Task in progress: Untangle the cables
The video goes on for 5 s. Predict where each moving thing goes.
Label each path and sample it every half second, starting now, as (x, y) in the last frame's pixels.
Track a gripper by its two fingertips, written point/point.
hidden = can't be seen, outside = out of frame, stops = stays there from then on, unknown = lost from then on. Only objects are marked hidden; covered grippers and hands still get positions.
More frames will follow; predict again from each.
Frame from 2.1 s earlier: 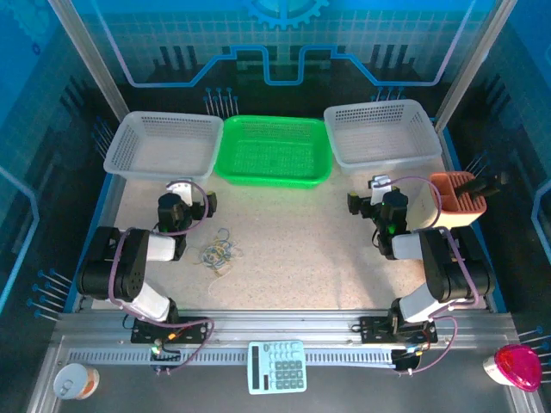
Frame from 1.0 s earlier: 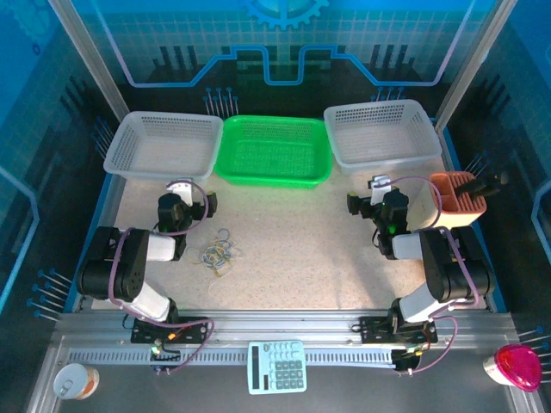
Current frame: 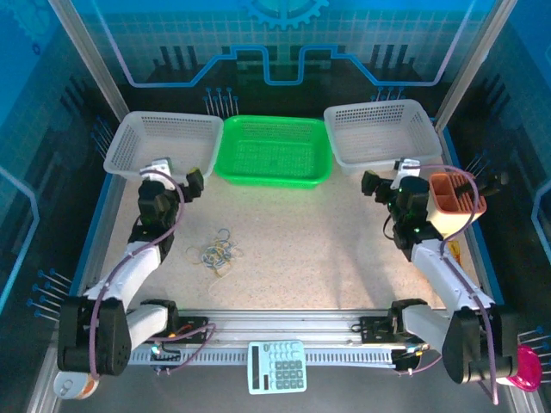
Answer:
yellow cable: (214, 253) (214, 253) (214, 253) (213, 253) (220, 247) (245, 229) (279, 210) (293, 224) stops
white cable: (219, 262) (219, 262) (219, 262) (219, 262) (227, 258) (251, 242) (285, 226) (294, 237) stops
blue cable: (217, 250) (217, 250) (217, 250) (217, 250) hidden (249, 233) (284, 216) (294, 229) stops
yellow cable: (220, 262) (220, 262) (220, 262) (220, 262) (228, 258) (253, 243) (286, 227) (296, 239) stops
white cable: (224, 254) (224, 254) (224, 254) (224, 254) hidden (251, 235) (285, 219) (296, 231) stops
robot's left gripper: (163, 174)/(193, 170) (166, 174)/(194, 166) (178, 201)/(203, 190) (169, 204)/(195, 191) (166, 204)/(192, 190) (167, 203)/(193, 189) (183, 198)/(206, 185) (219, 204)/(243, 194) (242, 217)/(267, 209) (250, 216)/(275, 209) (250, 216)/(275, 209)
robot's right gripper: (371, 173)/(402, 178) (351, 177)/(375, 179) (271, 228)/(289, 221) (216, 260)/(234, 247) (216, 253)/(227, 245) (255, 225)/(256, 225) (293, 213)/(297, 211) (309, 214)/(318, 211) (314, 216)/(326, 215) (305, 208)/(314, 208) (305, 211)/(313, 211)

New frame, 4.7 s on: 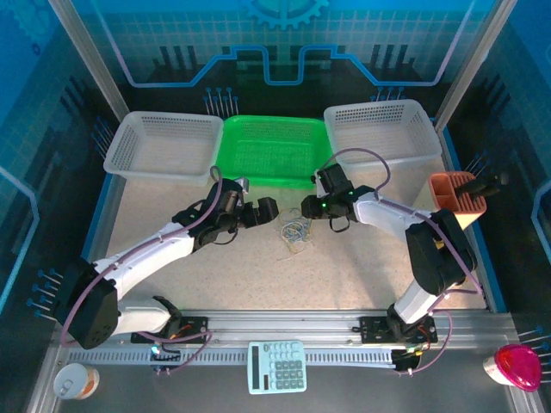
yellow cable: (293, 224) (293, 224) (293, 224) (294, 216) (295, 208) (295, 201) (294, 205) (294, 206) (296, 195) (299, 179) (307, 157)
white cable: (294, 237) (294, 237) (294, 237) (296, 234) (298, 231) (300, 228) (298, 234) (298, 235) (305, 245) stops
blue cable: (294, 229) (294, 229) (294, 230) (295, 226) (296, 222) (297, 219) (295, 225) (295, 226) (305, 232) stops
white cable: (296, 231) (296, 231) (296, 231) (298, 228) (299, 225) (300, 223) (298, 228) (297, 229) (311, 237) stops
robot's left gripper: (250, 216)/(275, 209) (250, 216)/(275, 209) (250, 216)/(275, 209) (250, 209)/(275, 202) (256, 197)/(278, 186) (270, 190)/(282, 173) (287, 197)/(297, 179) (285, 191)/(293, 179) (285, 173)/(286, 172) (295, 160)/(295, 160) (309, 140)/(309, 141)
robot's right gripper: (305, 210)/(313, 210) (306, 212)/(312, 212) (306, 213)/(312, 213) (308, 202)/(308, 202) (309, 193)/(309, 193) (303, 190)/(303, 190) (300, 194)/(301, 193) (304, 199)/(305, 199) (310, 201)/(311, 201) (307, 206)/(316, 202) (303, 201)/(318, 196)

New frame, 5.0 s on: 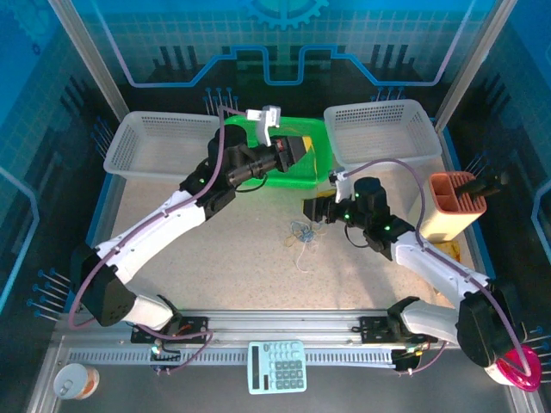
yellow cable: (307, 157) (308, 145) (294, 109) (289, 99) (288, 97) (296, 122) (286, 138) (275, 154) (271, 160) stops
robot's left gripper: (309, 140)/(309, 140) (311, 115)/(311, 115) (294, 71)/(295, 71) (277, 48)/(277, 48) (291, 59)/(292, 59) (295, 100)/(296, 100) (275, 131)/(288, 131) (251, 127)/(271, 125) (246, 166)/(264, 160) (242, 192)/(260, 187) (239, 192)/(257, 187)
robot's right gripper: (303, 201)/(318, 196) (305, 207)/(315, 206) (306, 216)/(320, 215) (306, 212)/(321, 209) (314, 205)/(331, 202) (325, 208)/(343, 205) (329, 213)/(347, 211) (332, 214)/(351, 214) (320, 236)/(337, 235) (301, 267)/(316, 263) (290, 258)/(304, 255)

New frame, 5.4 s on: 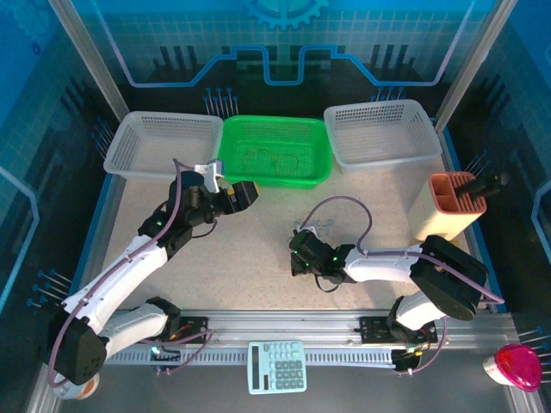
white cable: (307, 248) hidden (306, 209) (300, 206) (296, 205) (294, 201) (294, 188) (297, 185) (299, 185) (299, 179) (306, 156)
white cable: (316, 234) hidden (308, 232) (302, 231) stops
robot's left gripper: (239, 193)/(257, 188) (239, 193)/(257, 187) (247, 191)/(263, 184) (256, 193)/(269, 186) (281, 198)/(289, 185) (288, 200)/(292, 182) (285, 214)/(291, 196) (273, 212)/(285, 201) (269, 212)/(288, 220) (292, 205)/(310, 215) (291, 214)/(302, 219)
robot's right gripper: (297, 257)/(297, 257) (289, 220)/(289, 220) (295, 186)/(295, 186) (292, 185)/(293, 185) (288, 185)/(288, 185) (283, 185)/(283, 185) (278, 162)/(278, 162) (286, 159)/(286, 159) (288, 159)/(288, 159) (288, 158)/(289, 158) (295, 126)/(295, 126)

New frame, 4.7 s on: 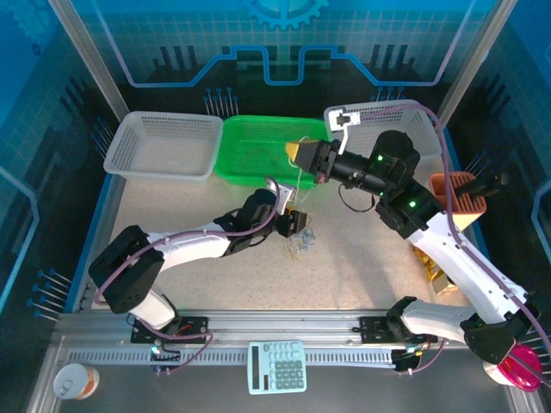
white cable: (299, 174) (313, 140) (323, 136) (340, 125) (359, 116) (363, 123) (362, 122) (362, 130) (365, 137) stops
yellow cable: (293, 244) (287, 239) stops
robot's left gripper: (293, 210)/(305, 216) (290, 218)/(299, 222) (284, 211)/(302, 217) (268, 194)/(292, 201) (254, 184)/(280, 187) (252, 182)/(278, 184) (250, 181)/(276, 183) (249, 182)/(274, 182) (247, 183)/(272, 182) (246, 189)/(272, 188) (246, 205)/(272, 204)
robot's right gripper: (288, 146)/(289, 146) (301, 115)/(301, 115) (313, 106)/(313, 106) (327, 91)/(327, 91) (355, 76)/(356, 76) (349, 93)/(349, 93) (349, 80)/(349, 80) (346, 94)/(349, 96) (347, 112)/(363, 121) (340, 114)/(358, 123) (317, 188)/(335, 191)

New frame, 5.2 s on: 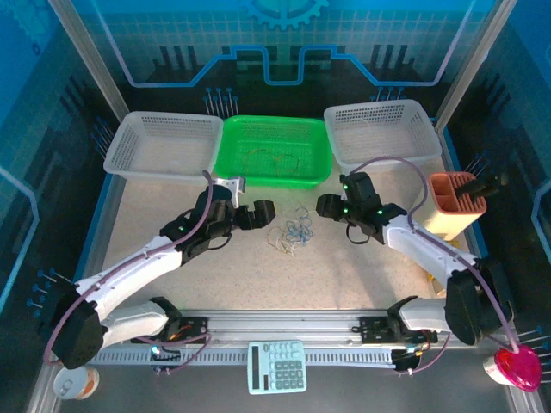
blue cable: (299, 230) (299, 230) (299, 231) (298, 232) (297, 230) (295, 214) (290, 210) (284, 218) (291, 208) (290, 217) (288, 226)
yellow cable: (282, 239) (282, 239) (282, 239) (282, 239) (282, 238) (283, 223) (285, 217) (282, 224) (281, 212) (279, 223) (282, 229)
white cable: (294, 229) (294, 229) (294, 229) (294, 230) (294, 227) (293, 207) (287, 196) (282, 199) (289, 185) (291, 190) (288, 200)
robot's left gripper: (247, 208)/(272, 207) (247, 209)/(272, 207) (248, 210)/(273, 208) (247, 210)/(272, 209) (246, 210)/(271, 208) (250, 209)/(274, 210) (262, 191)/(284, 196) (282, 191)/(291, 193) (279, 213)/(284, 214) (266, 210)/(282, 215) (257, 207)/(277, 213)
robot's right gripper: (321, 204)/(337, 207) (314, 210)/(324, 213) (308, 209)/(318, 213) (309, 208)/(313, 210) (311, 203)/(311, 204) (302, 171)/(303, 171) (294, 169)/(295, 169) (289, 173)/(290, 173) (295, 151)/(296, 151) (298, 163)/(299, 163) (294, 174)/(295, 174)

